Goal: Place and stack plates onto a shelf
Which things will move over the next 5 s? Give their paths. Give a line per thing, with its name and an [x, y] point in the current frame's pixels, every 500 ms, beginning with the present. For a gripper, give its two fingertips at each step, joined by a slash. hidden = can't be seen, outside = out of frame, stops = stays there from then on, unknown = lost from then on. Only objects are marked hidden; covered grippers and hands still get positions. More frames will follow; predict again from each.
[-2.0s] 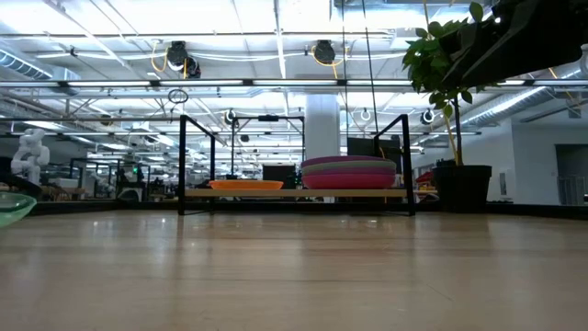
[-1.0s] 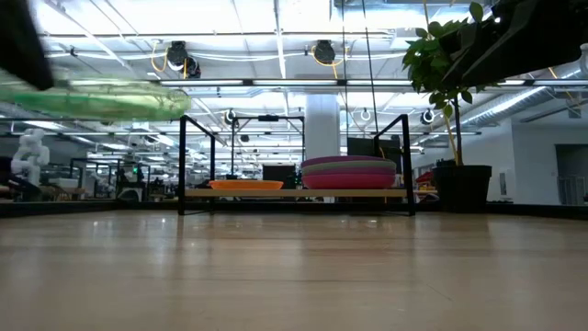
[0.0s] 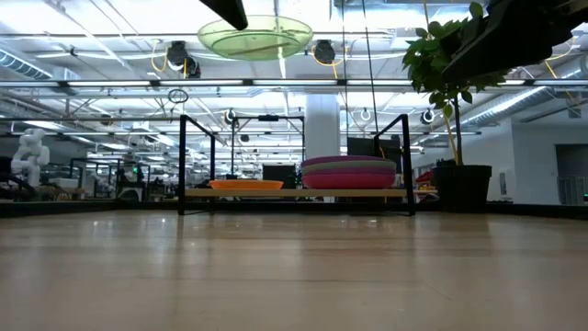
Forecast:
translucent green plate: [255, 39] [256, 63] [265, 87] [267, 117] [251, 144] [245, 166] [248, 168] [248, 172] [247, 177] [246, 182] [246, 183]
robot's left gripper: [243, 30]/[243, 30] [253, 58]/[253, 58] [265, 77]/[265, 77] [270, 110]/[270, 110] [253, 151]/[253, 151] [252, 162]/[252, 162] [254, 164]/[254, 164] [254, 163]/[254, 164] [255, 163]/[256, 165] [256, 155]/[262, 158] [255, 76]/[260, 75]
robot's right gripper: [440, 88]/[439, 88] [448, 87]/[448, 87] [454, 84]/[454, 84] [460, 81]/[460, 81] [460, 81]/[460, 81] [460, 81]/[460, 81] [460, 81]/[460, 81] [460, 81]/[460, 81] [460, 81]/[460, 81] [460, 81]/[460, 81] [458, 47]/[458, 47]

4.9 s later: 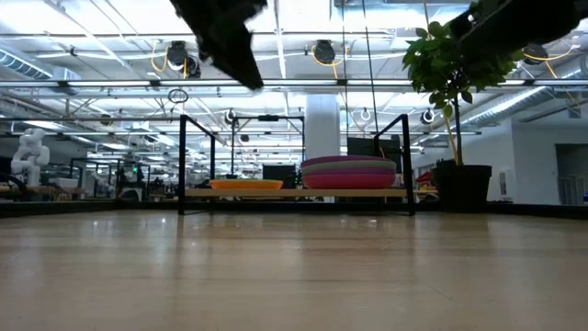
robot's left gripper: [258, 91]/[262, 91] [261, 34]/[263, 31] [240, 22]/[238, 17] [159, 38]/[153, 32] [130, 71]/[122, 67] [129, 75]/[128, 74] [129, 76]/[128, 76] [129, 76]/[129, 76] [134, 72]/[134, 72] [123, 64]/[122, 64] [127, 66]/[126, 66]
robot's right gripper: [456, 60]/[456, 60] [466, 1]/[466, 1] [465, 34]/[465, 34] [472, 73]/[472, 73] [485, 98]/[485, 98] [486, 118]/[486, 118] [487, 129]/[487, 129] [475, 117]/[475, 117] [461, 111]/[461, 111] [465, 111]/[465, 111] [467, 110]/[467, 110]

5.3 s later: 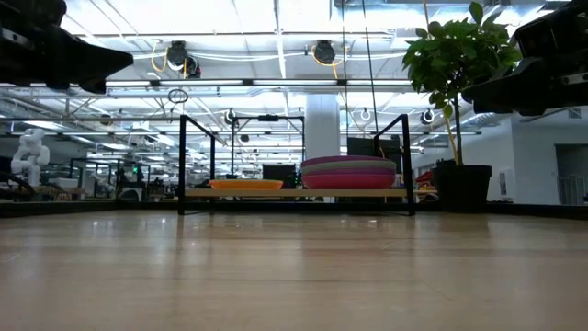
robot's left gripper: [131, 59]/[131, 59] [135, 69]/[135, 69] [140, 72]/[140, 71] [143, 85]/[143, 84] [134, 72]/[134, 72] [137, 76]/[137, 76] [137, 76]/[137, 76] [137, 76]/[136, 76] [137, 76]/[137, 76] [138, 82]/[137, 82] [135, 72]/[135, 72]
robot's right gripper: [467, 110]/[467, 110] [467, 110]/[467, 110] [467, 109]/[467, 109] [467, 111]/[467, 111] [468, 113]/[468, 113] [468, 114]/[468, 114] [468, 114]/[468, 114] [464, 102]/[464, 102] [462, 100]/[462, 100] [463, 105]/[462, 105] [459, 95]/[459, 95]

